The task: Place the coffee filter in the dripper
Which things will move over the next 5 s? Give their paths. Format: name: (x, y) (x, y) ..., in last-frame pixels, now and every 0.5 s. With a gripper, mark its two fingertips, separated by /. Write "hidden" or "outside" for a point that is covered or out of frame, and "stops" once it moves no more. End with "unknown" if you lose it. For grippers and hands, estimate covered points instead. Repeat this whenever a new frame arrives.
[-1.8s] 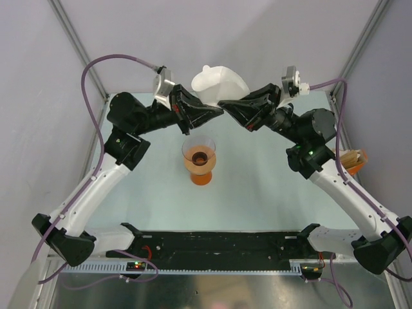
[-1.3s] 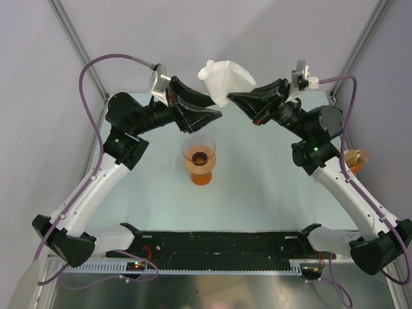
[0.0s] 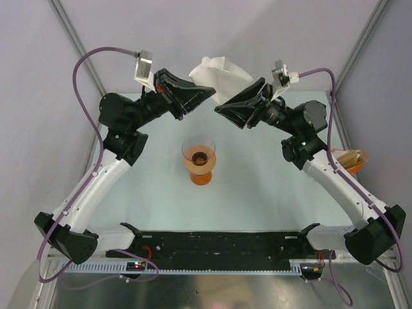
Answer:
white paper coffee filter: (221, 79) (221, 79) (223, 79) (224, 80) (222, 84) (222, 84) (223, 84) (222, 84) (222, 87) stops
robot's left gripper: (214, 88)/(214, 88) (214, 87)/(214, 87) (217, 89)/(217, 89) (217, 88)/(221, 94) (219, 86)/(219, 86) (214, 82)/(214, 82) (209, 76)/(209, 76) (211, 77)/(212, 81) (217, 86)/(217, 86) stops
robot's right gripper: (216, 106)/(218, 99) (215, 107)/(218, 94) (219, 96)/(219, 96) (219, 99)/(219, 99) (218, 101)/(218, 101) (218, 100)/(218, 100) (218, 101)/(218, 101) (217, 102)/(217, 102) (219, 102)/(220, 97) (225, 94)/(226, 90) (230, 89)/(231, 87)

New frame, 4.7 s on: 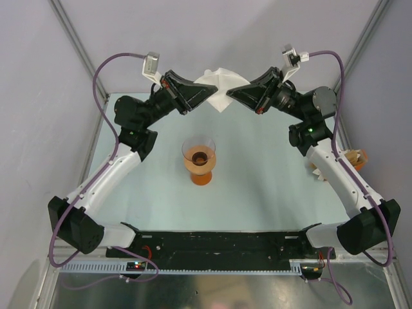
white paper coffee filter: (221, 88) (221, 89) (222, 88) (223, 88) (221, 96) (217, 124) (216, 139) (216, 140) (217, 139) (218, 138) (219, 134)
robot's left gripper: (216, 86)/(216, 86) (217, 88)/(217, 88) (208, 83)/(208, 83) (204, 82)/(204, 82) (195, 84)/(200, 92) (186, 109)/(190, 122) (205, 134)/(207, 147) (209, 140)/(210, 150) (212, 149)/(212, 151) (216, 149)/(216, 149) (220, 144)/(220, 144)
robot's right gripper: (228, 90)/(228, 90) (232, 87)/(232, 87) (234, 87)/(234, 87) (234, 87)/(234, 87) (233, 95)/(233, 95) (228, 123)/(228, 123) (225, 137)/(225, 137) (225, 139)/(225, 139) (222, 141)/(222, 141) (234, 141)/(239, 120) (226, 149)/(231, 126)

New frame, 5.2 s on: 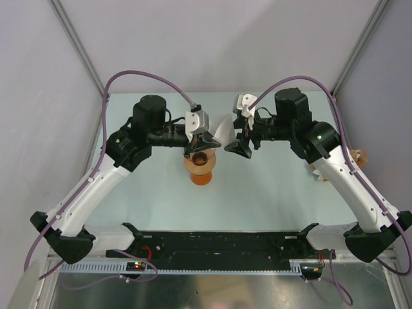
white paper coffee filter: (220, 133) (221, 132) (220, 132) (219, 133) (221, 132) (224, 134) (225, 137) (225, 136) (225, 131) (224, 127) (224, 125)
robot's left gripper: (221, 144)/(221, 144) (224, 144)/(224, 144) (225, 144)/(225, 147) (225, 139)/(225, 149) (225, 142)/(225, 142) (226, 144)/(226, 144) (226, 146)/(226, 146) (225, 141)/(225, 150) (225, 139)/(225, 148) (226, 138)/(227, 147) (227, 136)/(227, 136)
robot's right gripper: (225, 148)/(229, 128) (224, 147)/(226, 133) (224, 145)/(224, 138) (224, 146)/(225, 141) (231, 148)/(233, 135) (232, 137)/(233, 124) (229, 130)/(229, 122) (230, 126)/(230, 126) (230, 122)/(230, 122) (231, 114)/(231, 114) (231, 115)/(231, 114)

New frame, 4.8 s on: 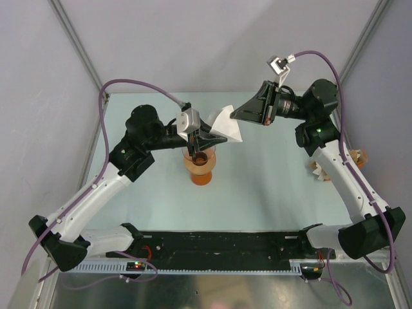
white paper coffee filter: (225, 126) (223, 124) (221, 128) (222, 129) (221, 133) (220, 135) (222, 135) (220, 139) (220, 142) (222, 144) (224, 144)
robot's left gripper: (227, 136)/(227, 138) (226, 136)/(226, 136) (227, 141)/(227, 141) (229, 142)/(229, 142) (229, 143)/(229, 143) (219, 132)/(222, 153) (211, 118)/(218, 143) (224, 133)/(225, 143) (225, 140)/(225, 140) stops
robot's right gripper: (231, 114)/(231, 114) (243, 118)/(248, 105) (232, 152)/(236, 126) (226, 150)/(227, 134) (225, 149)/(225, 141) (228, 145)/(228, 141) (227, 147)/(227, 144) (225, 151)/(225, 149) (231, 152)/(231, 142) (230, 149)/(230, 139) (229, 135)/(229, 132)

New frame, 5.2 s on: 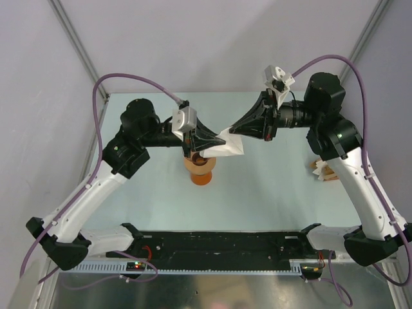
white paper coffee filter: (225, 144) (223, 140) (224, 136) (228, 119) (231, 85) stops
robot's left gripper: (226, 141)/(226, 141) (226, 139)/(226, 139) (226, 137)/(226, 137) (188, 101)/(199, 123) (209, 95)/(217, 107) (221, 84)/(225, 92) (223, 87)/(223, 87) (225, 92)/(225, 92) (227, 91)/(228, 96) (227, 94)/(229, 98) (226, 93)/(226, 94)
robot's right gripper: (229, 129)/(229, 129) (237, 148)/(236, 135) (234, 150)/(234, 150) (236, 138)/(236, 138) (231, 104)/(231, 104) (228, 105)/(228, 105) (230, 109)/(230, 106) (230, 107)/(230, 104) (230, 105)/(230, 105) stops

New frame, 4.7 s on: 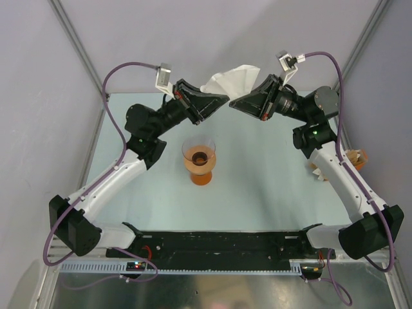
white paper coffee filter: (233, 83) (234, 84) (235, 88) (233, 114) (229, 130) (228, 132) (229, 134) (226, 133) (224, 131) (226, 126) (227, 122)
robot's left gripper: (228, 95)/(228, 96) (224, 93)/(224, 93) (214, 90)/(217, 96) (187, 112)/(194, 129) (212, 131)/(214, 143) (214, 131)/(216, 144) (213, 133)/(215, 145) (215, 139)/(216, 149) (220, 148)/(220, 149) (220, 143)/(220, 143) (224, 141)/(224, 141)
robot's right gripper: (230, 102)/(230, 102) (231, 103)/(231, 103) (233, 105)/(233, 105) (240, 133)/(240, 133) (233, 147)/(233, 147) (233, 146)/(233, 146) (235, 148)/(235, 148) (233, 144)/(233, 144) (229, 148)/(229, 148) (239, 150)/(248, 128) (231, 143)/(235, 130)

